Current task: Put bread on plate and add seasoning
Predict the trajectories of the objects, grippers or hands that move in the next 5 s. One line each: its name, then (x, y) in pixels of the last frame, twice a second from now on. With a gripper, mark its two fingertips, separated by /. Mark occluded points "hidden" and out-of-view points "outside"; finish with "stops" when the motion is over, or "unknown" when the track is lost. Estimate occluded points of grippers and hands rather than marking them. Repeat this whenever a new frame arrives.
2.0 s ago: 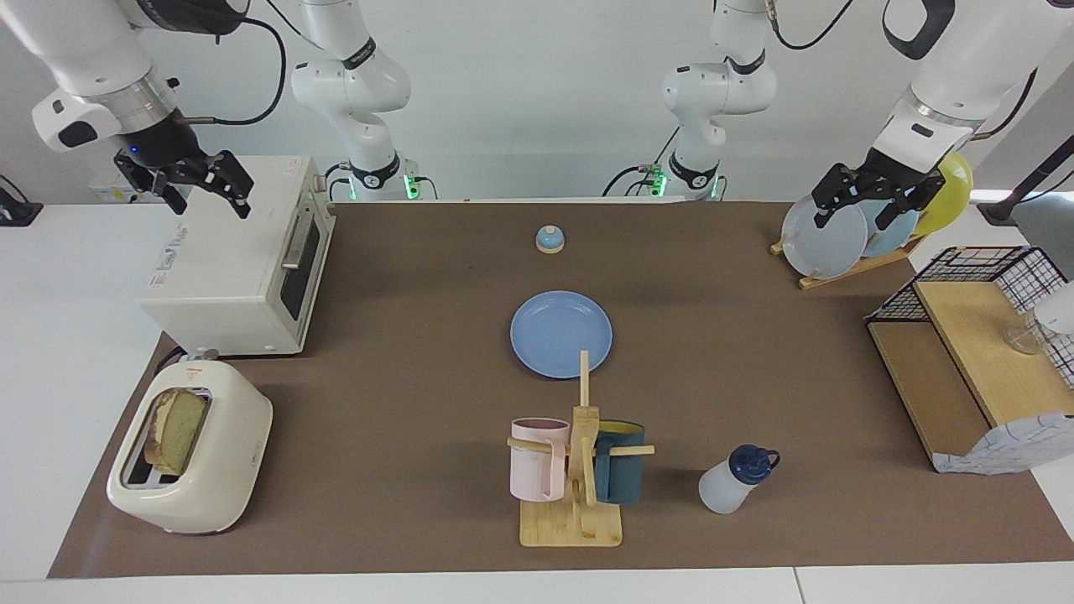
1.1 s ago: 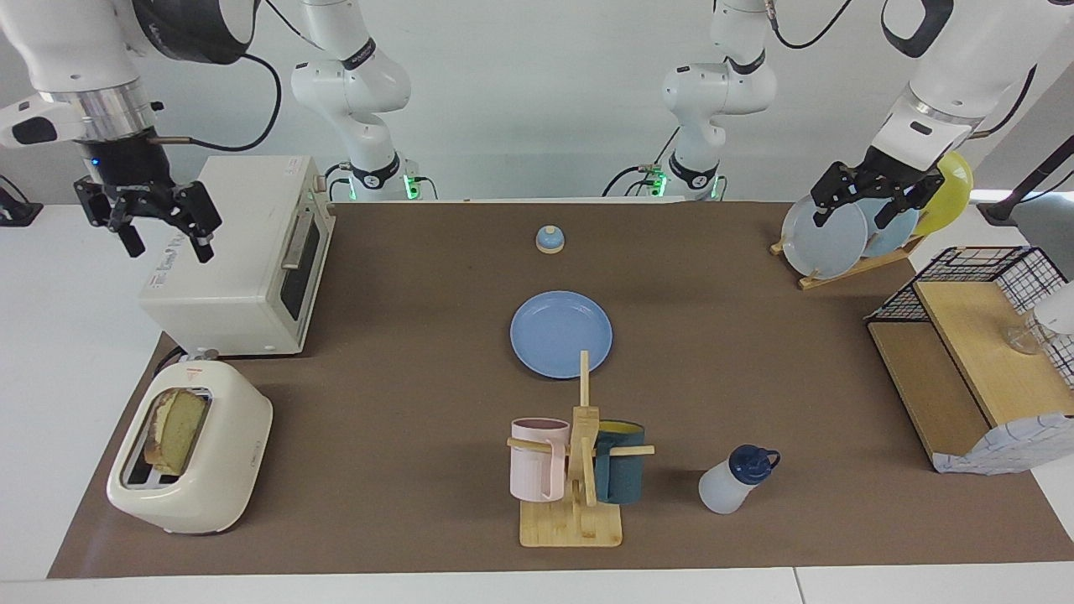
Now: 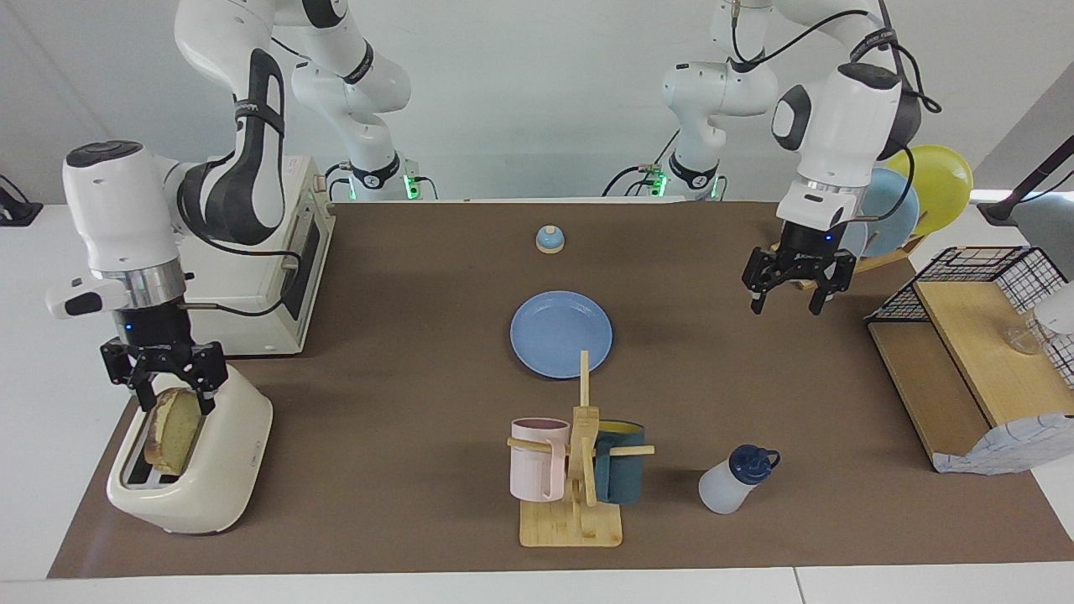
slice of bread: (173, 436) (169, 431) (229, 374) (410, 340) (543, 320) (579, 321) (577, 327) (562, 334) stops
robot's left gripper: (759, 313)/(813, 313) (700, 367)/(750, 369) (689, 395)/(738, 397) (696, 434)/(746, 432) (699, 463)/(750, 459) (711, 476)/(763, 470) (711, 478)/(763, 472) (714, 479)/(766, 473) (710, 479)/(762, 474) (715, 485)/(747, 482) (720, 491)/(748, 488)
robot's right gripper: (152, 409)/(207, 412) (157, 401)/(168, 401) (224, 334)/(231, 333) (401, 305)/(406, 304) (547, 291)/(551, 290) (569, 306)/(573, 305) (575, 304)/(579, 303) (548, 318)/(551, 318) (536, 317)/(540, 317) (516, 314)/(554, 314) (508, 312)/(553, 311)

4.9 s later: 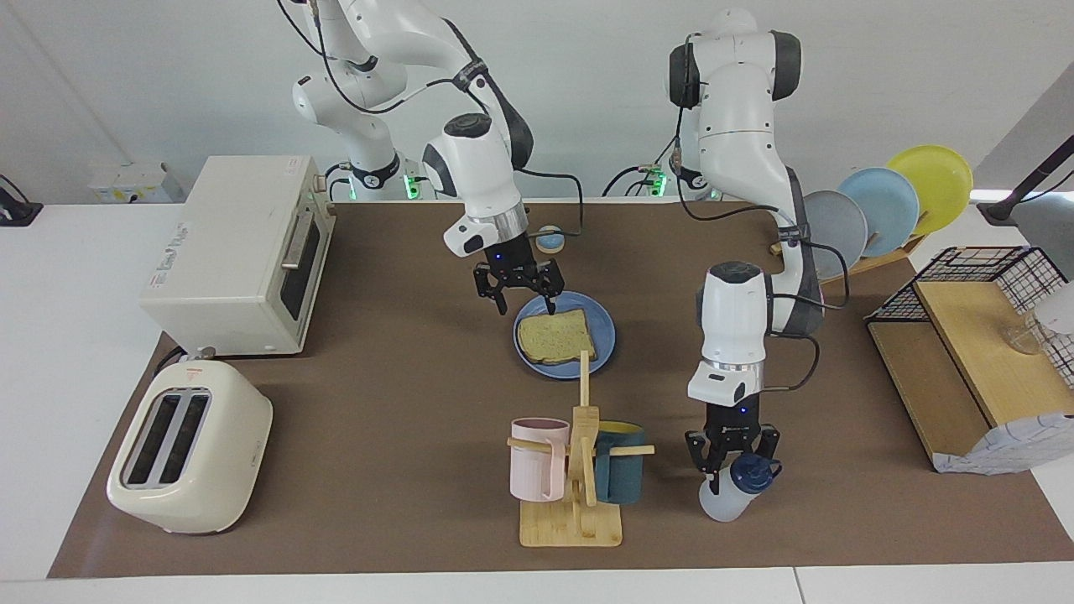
seasoning bottle with blue cap: (737, 487) (759, 429) (768, 281) (693, 243) (660, 227) stops
robot's left gripper: (718, 491)/(747, 488) (744, 425)/(770, 425) (764, 274)/(786, 288) (689, 223)/(698, 241) (659, 221)/(668, 238) stops
robot's right gripper: (507, 314)/(552, 313) (508, 303)/(555, 303) (547, 274)/(593, 276) (590, 253)/(628, 257) (626, 225)/(658, 225) (612, 200)/(643, 198) (615, 206)/(640, 203) (621, 206)/(646, 202) (624, 206)/(643, 202) (633, 202)/(639, 201) (628, 205)/(630, 204)

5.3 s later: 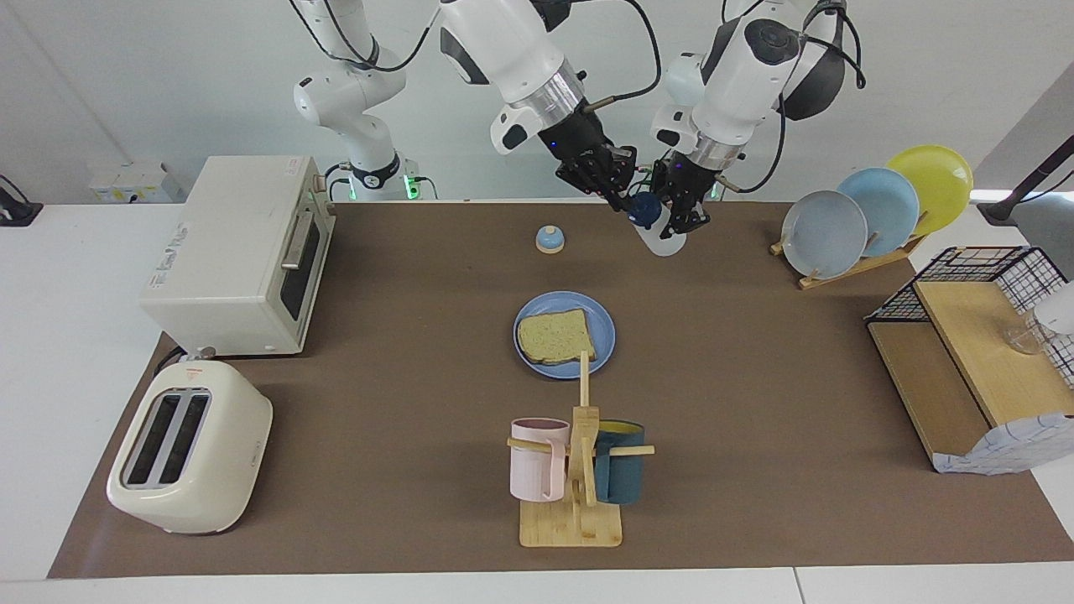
seasoning bottle with blue cap: (656, 225) (673, 231) (665, 259) (646, 296) (643, 304) (614, 313) (615, 314) (607, 313) (606, 316) (634, 333) (610, 320)
robot's left gripper: (655, 220)/(666, 236) (672, 225)/(683, 241) (670, 255)/(680, 269) (655, 293)/(659, 307) (655, 300)/(653, 313) (627, 309)/(621, 321) (626, 308)/(619, 320) (635, 317)/(627, 329) (624, 312)/(616, 324) (651, 330)/(645, 344) (622, 312)/(614, 324)
robot's right gripper: (622, 208)/(628, 208) (518, 238)/(562, 239) (314, 243)/(370, 249) (220, 213)/(281, 218) (199, 222)/(260, 227) (192, 232)/(252, 236) stops

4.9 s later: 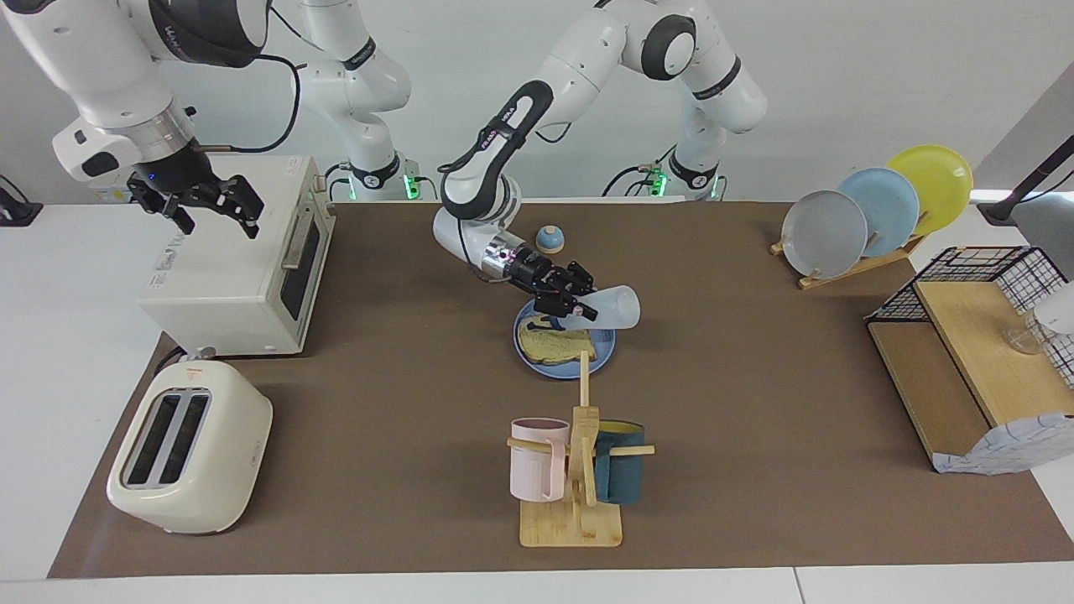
seasoning bottle with blue cap: (591, 312) (652, 327) (692, 304) (756, 357) (765, 432) (749, 477) (729, 478) stops
robot's left gripper: (608, 306)/(599, 318) (664, 328)/(662, 341) (700, 286)/(721, 293) (745, 358)/(775, 362) (750, 434)/(777, 437) (734, 480)/(760, 482) (714, 478)/(739, 481) (711, 477)/(734, 479) (696, 468)/(744, 473) (695, 445)/(747, 450) (706, 322)/(760, 332)

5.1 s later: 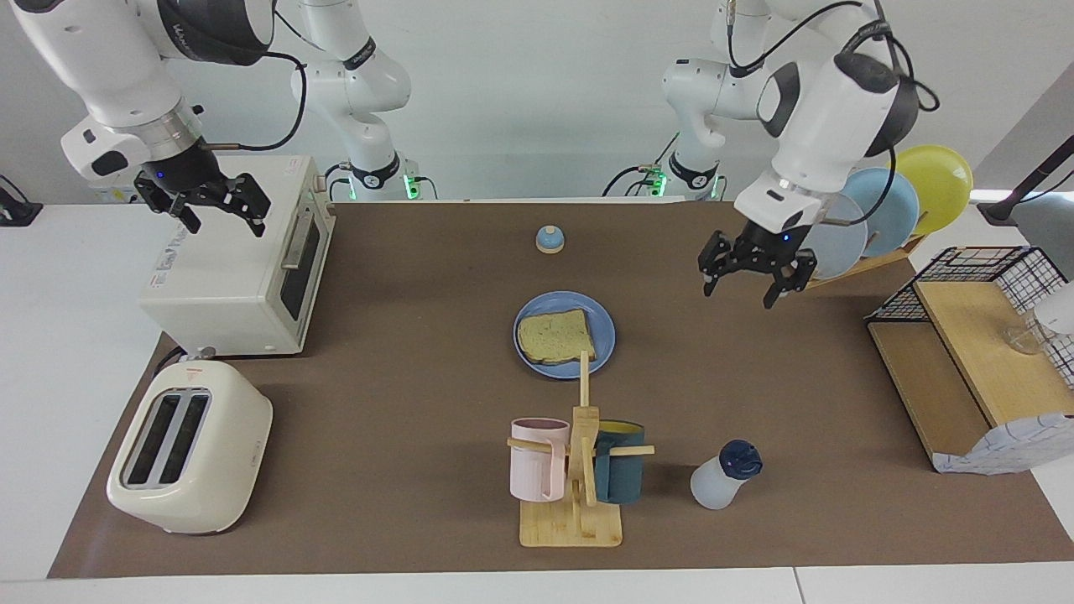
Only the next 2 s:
robot's left gripper: (712, 292)/(767, 303) (781, 186)/(842, 200) (813, 163)/(875, 173) (835, 187)/(897, 192) (817, 214)/(875, 217)

